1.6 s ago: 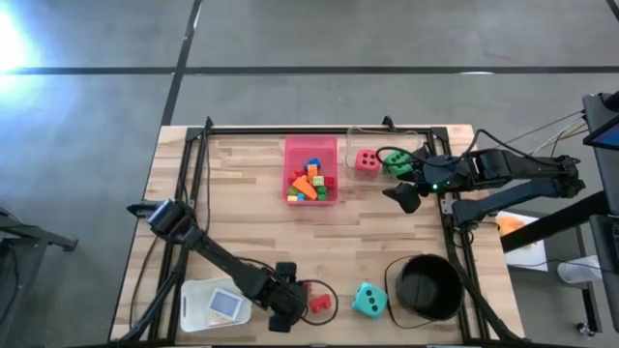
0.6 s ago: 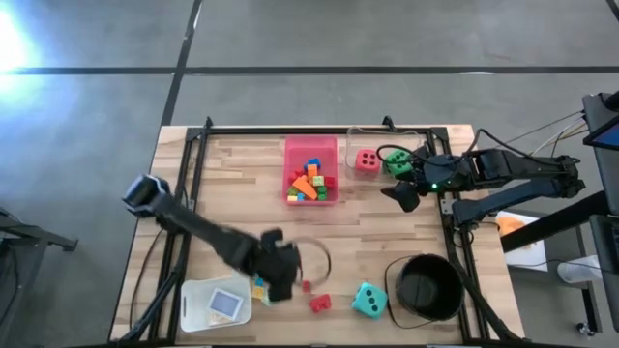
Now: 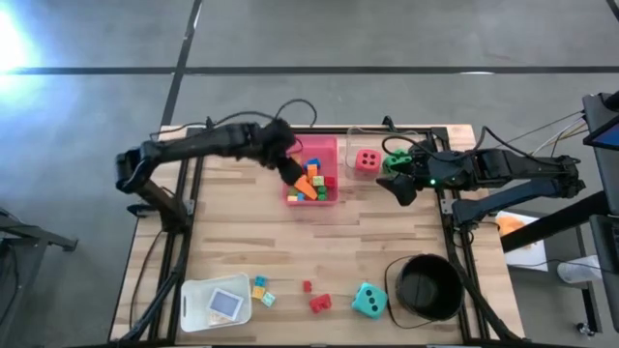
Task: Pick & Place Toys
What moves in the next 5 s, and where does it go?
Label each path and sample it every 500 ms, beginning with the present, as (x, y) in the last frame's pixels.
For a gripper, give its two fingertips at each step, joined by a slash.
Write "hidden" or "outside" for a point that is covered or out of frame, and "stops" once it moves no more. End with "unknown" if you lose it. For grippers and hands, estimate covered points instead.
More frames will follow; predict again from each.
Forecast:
orange studded brick: (295, 159) hidden hidden (296, 156) hidden hidden hidden hidden (301, 188) stops
robot's left gripper: (289, 163)/(295, 168) (294, 152)/(299, 157) (300, 157)/(304, 162) (295, 155)/(301, 159) (297, 164)/(303, 168) (302, 188)/(306, 194) (303, 189)/(307, 195) (298, 186)/(308, 200) (300, 178)/(313, 194) (301, 186)/(313, 202) (279, 217)/(283, 239)
robot's right gripper: (377, 181)/(390, 168) (376, 175)/(390, 167) (374, 175)/(388, 169) (369, 177)/(384, 172) (367, 179)/(382, 173) (367, 180)/(382, 175) (367, 180)/(381, 175) (367, 180)/(381, 175) (367, 190)/(379, 181) (379, 225)/(386, 210) (365, 262)/(374, 243)

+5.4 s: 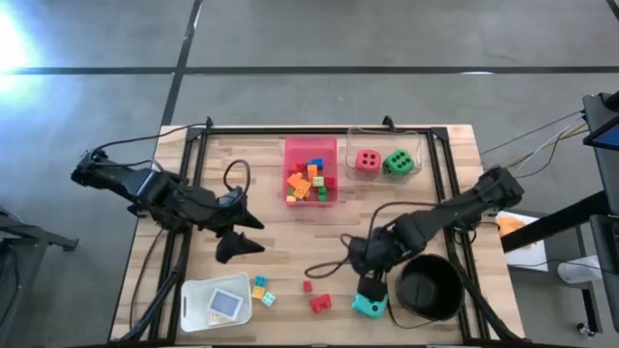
large turquoise die: (369, 301) (369, 301) (369, 301) (369, 301) (369, 302) (369, 301) (367, 305) (366, 306) (366, 307) (356, 285) (354, 218)
robot's right gripper: (364, 287)/(371, 262) (359, 299)/(367, 273) (367, 298)/(380, 275) (364, 300)/(377, 277) (364, 300)/(373, 275) (369, 306)/(373, 281) (367, 314)/(370, 291) (366, 310)/(368, 296) (364, 310)/(366, 299) (358, 286)/(361, 279) (360, 217)/(363, 213)

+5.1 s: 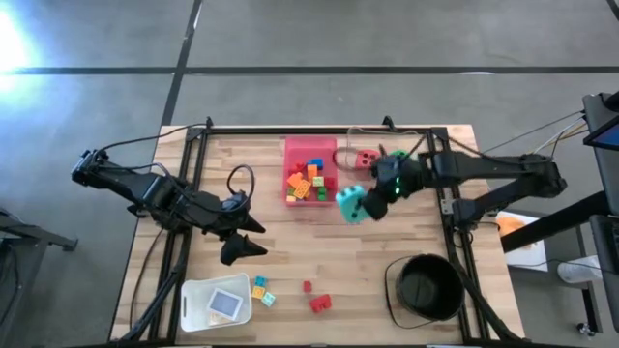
large turquoise die: (354, 204) (360, 180) (364, 180) (366, 174) (369, 161) (368, 156) stops
robot's right gripper: (361, 205)/(363, 202) (368, 178)/(369, 178) (373, 177)/(373, 177) (375, 175)/(375, 175) (377, 160)/(377, 160) (379, 148)/(379, 148) (376, 150)/(376, 150) stops

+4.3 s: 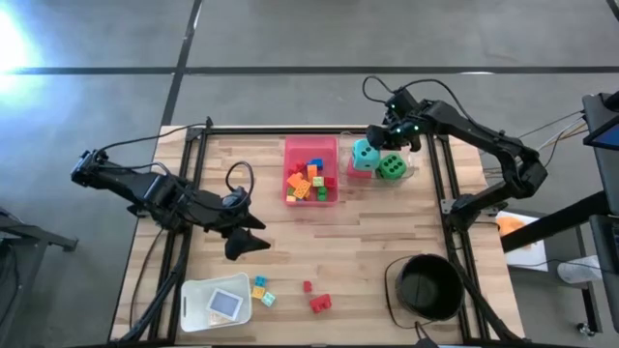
robot's left gripper: (266, 228)/(270, 247) (266, 228)/(270, 247) (266, 228)/(270, 247) (266, 228)/(270, 246) (267, 237)/(274, 256) (269, 246)/(276, 269) (308, 253)/(308, 277) (310, 270)/(306, 293) (312, 278)/(308, 300) (311, 278)/(309, 297) (311, 283)/(310, 292)
robot's right gripper: (376, 150)/(376, 150) (375, 151)/(376, 151) (368, 149)/(380, 151) (366, 148)/(383, 150) (383, 162)/(398, 159) (380, 192)/(395, 184) (378, 199)/(391, 190) stops

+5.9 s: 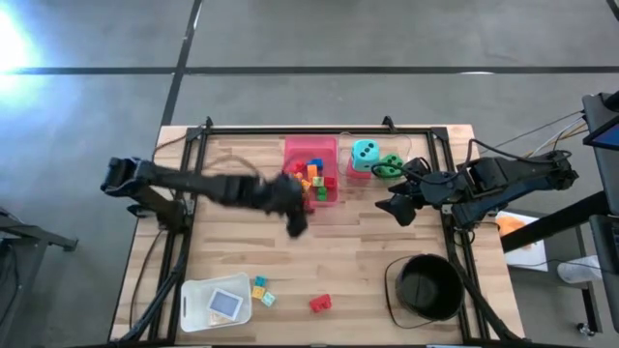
small red brick: (308, 210) hidden hidden hidden hidden hidden hidden (292, 180) hidden (292, 180) (292, 180)
robot's left gripper: (310, 206)/(314, 214) (304, 178)/(308, 183) (304, 175)/(308, 179) (297, 175)/(302, 179) (297, 175)/(302, 179) (293, 177)/(304, 188) (297, 180)/(305, 193) (297, 178)/(307, 189) (292, 183)/(300, 199) (274, 237)/(270, 258) (258, 259)/(265, 278)

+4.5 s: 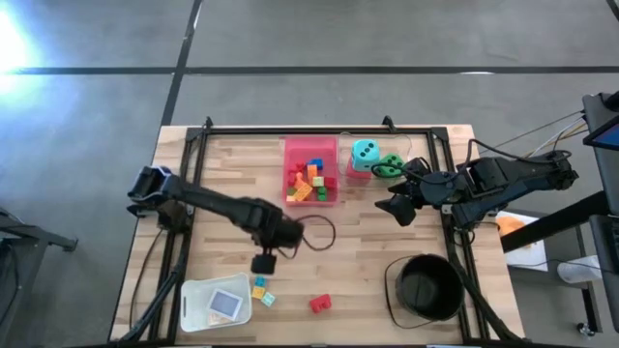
small teal brick: (260, 281) (260, 281) (260, 281) (260, 281) (262, 281) (266, 281) (271, 279) (275, 275) (277, 274) (280, 268) (283, 260)
robot's left gripper: (274, 237)/(270, 258) (258, 259)/(265, 278) (255, 266)/(266, 282) (257, 273)/(268, 288) (252, 278)/(264, 293) (258, 281)/(265, 290) (269, 278)/(275, 285) (270, 273)/(280, 283) (273, 268)/(285, 276) (276, 268)/(283, 273) (286, 248)/(292, 253)

